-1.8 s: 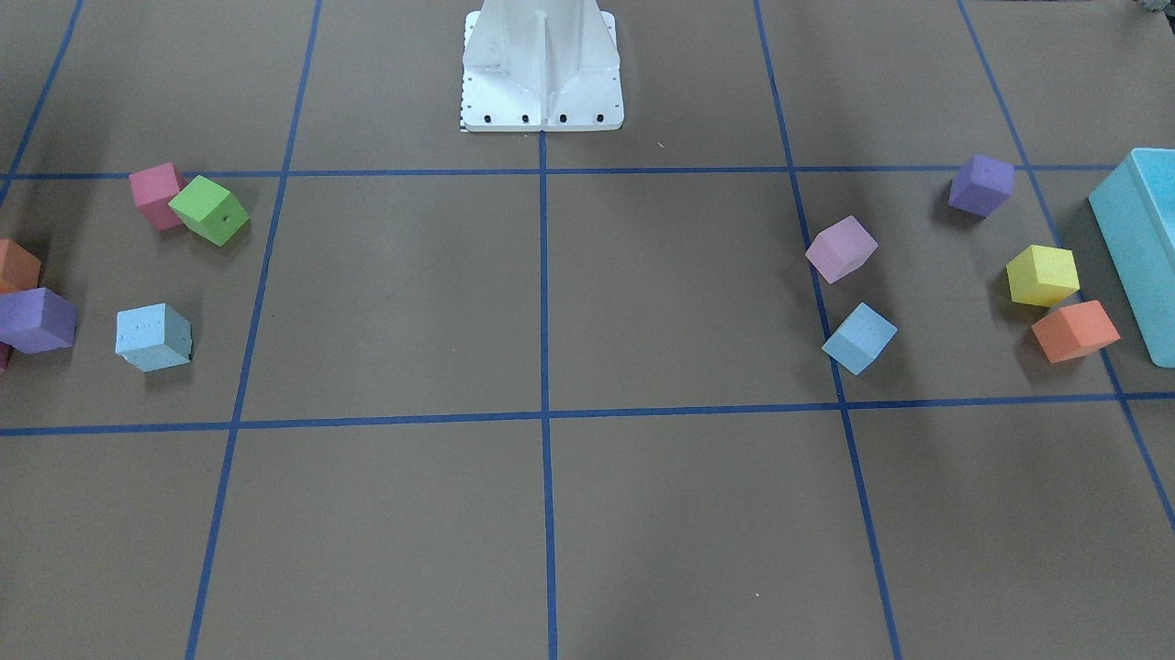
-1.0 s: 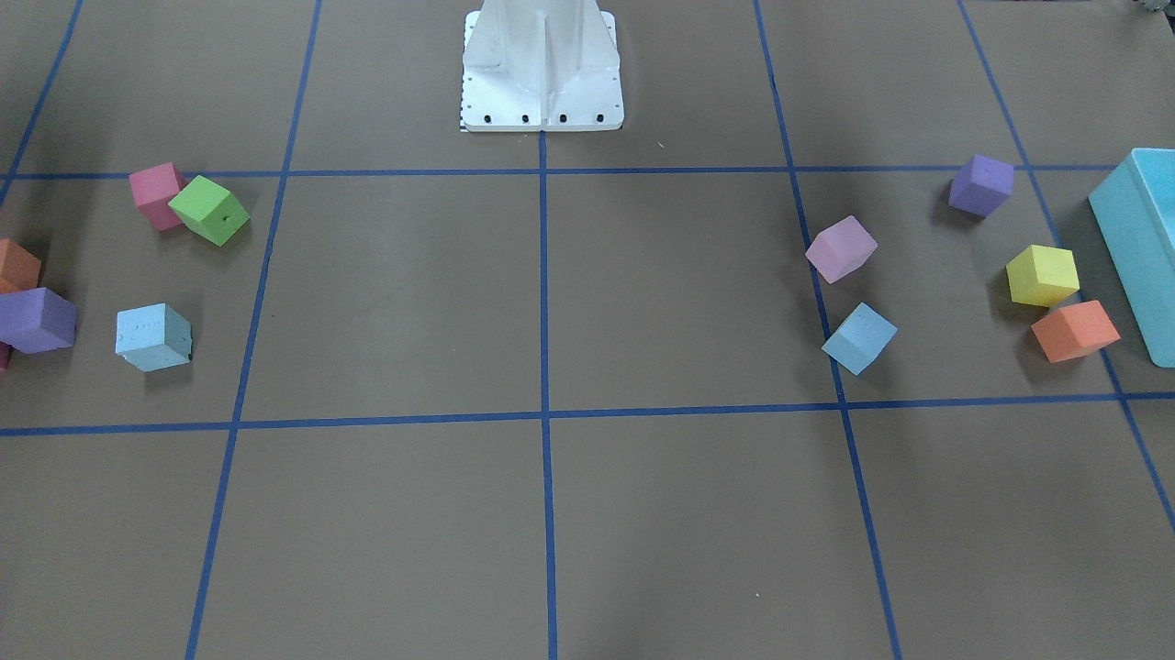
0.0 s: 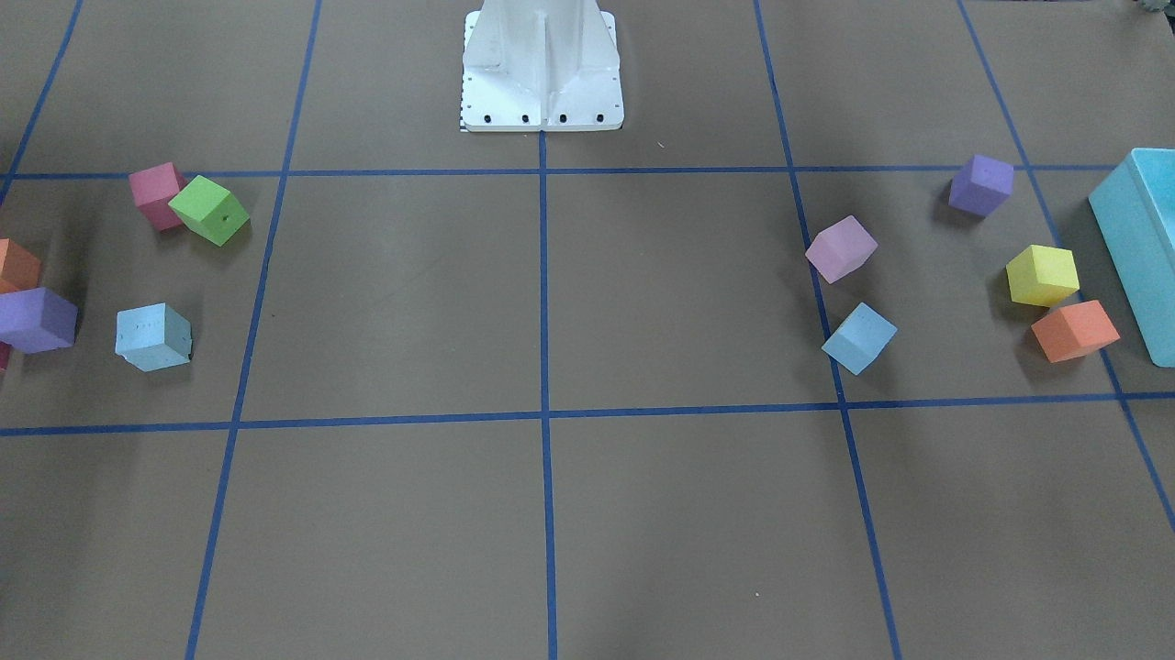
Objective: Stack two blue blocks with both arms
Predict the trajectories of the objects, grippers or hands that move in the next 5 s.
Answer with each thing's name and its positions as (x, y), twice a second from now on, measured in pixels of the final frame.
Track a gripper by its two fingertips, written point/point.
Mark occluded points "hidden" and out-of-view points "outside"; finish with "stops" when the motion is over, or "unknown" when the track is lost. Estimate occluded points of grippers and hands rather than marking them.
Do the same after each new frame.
light blue block: (152, 337) (152, 337) (152, 337) (152, 337) (201, 331) (267, 322) (333, 313) (408, 304) (483, 294) (536, 289) (543, 293)
robot's right gripper: outside (139, 321)/(60, 341) (169, 343)/(95, 363) (179, 339)/(106, 358) (183, 340)/(132, 354) (205, 328)/(161, 341) (367, 311)/(324, 318) (504, 298)/(463, 298) (545, 293)/(506, 292) (556, 303)/(519, 302) (563, 307)/(526, 307)

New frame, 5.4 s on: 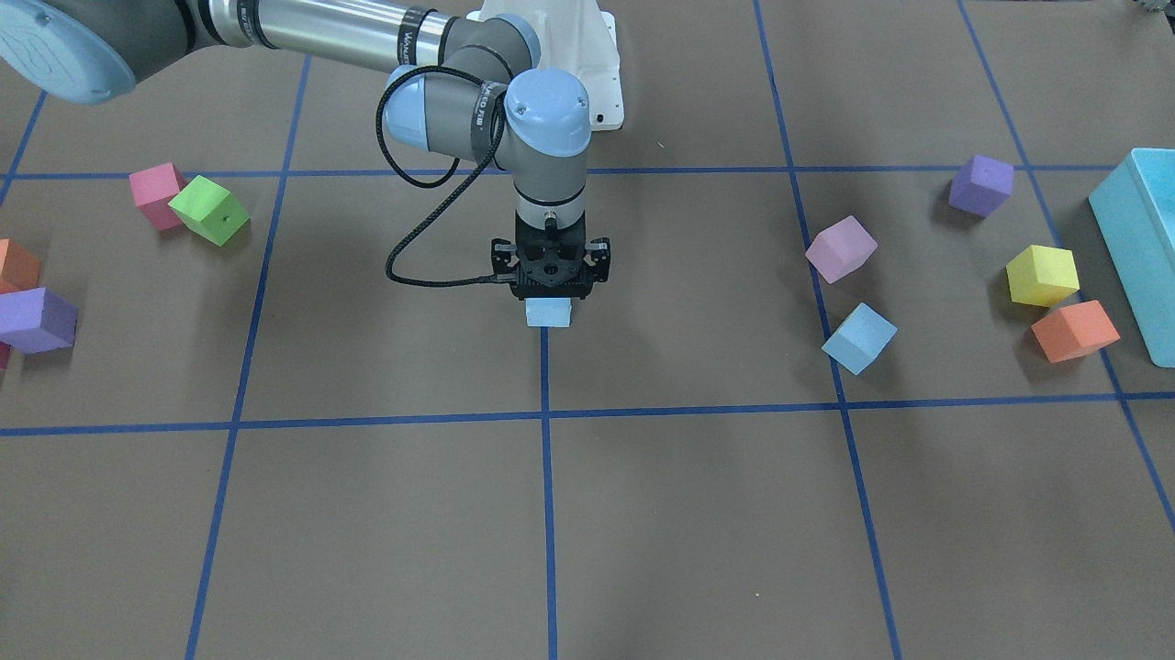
light blue block: (859, 339) (859, 339) (859, 339) (859, 339) (859, 339) (859, 339) (859, 339) (859, 339) (851, 337) (785, 319) (720, 302)
robot's left gripper: outside outside outside/(1109, 308) (1032, 345)/(955, 312) (939, 351)/(870, 318) (896, 361)/(834, 327) (888, 361)/(828, 327) (890, 362)/(832, 329) (890, 365)/(837, 335) (861, 350)/(829, 331) (783, 324)/(747, 310)
robot's right gripper: (581, 303)/(526, 304) (560, 316)/(488, 316) (365, 340)/(286, 344) (15, 332)/outside outside outside stops

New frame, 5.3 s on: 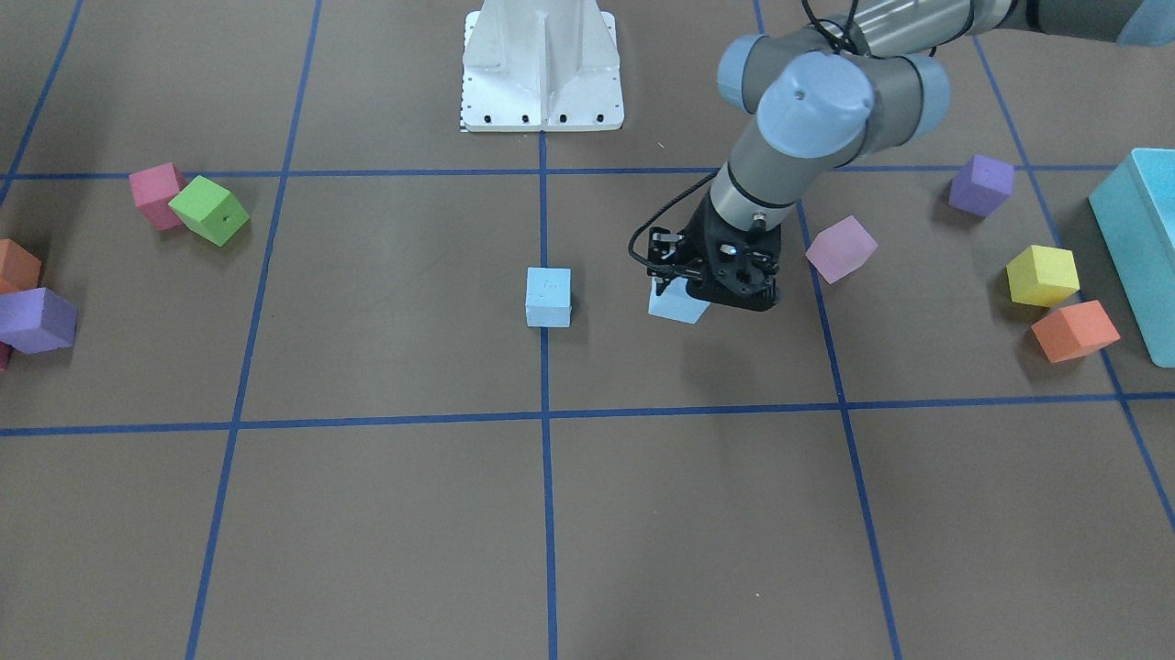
light blue block: (681, 292) (594, 263) (561, 258) (558, 266) (555, 274) stops
robot's left gripper: (702, 302)/(665, 294) (610, 266)/(571, 265) (562, 266)/(525, 266) (567, 272)/(529, 272) (577, 283)/(539, 283) (576, 284)/(538, 284) (571, 293)/(534, 294) (579, 293)/(522, 292) (628, 280)/(554, 276) (855, 317)/(775, 296) (1165, 330)/(1077, 302)

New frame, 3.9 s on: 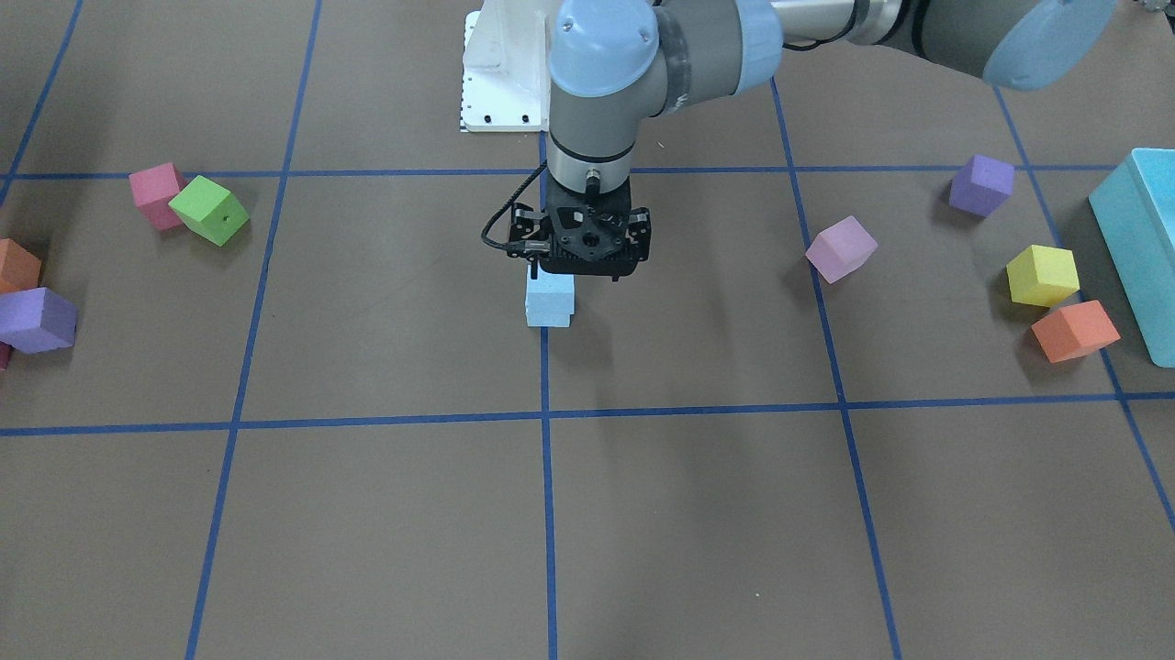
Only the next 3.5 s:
robot's left gripper: (613, 281)/(540, 278) (818, 311)/(739, 292) (1128, 331)/(1041, 303) outside outside stops

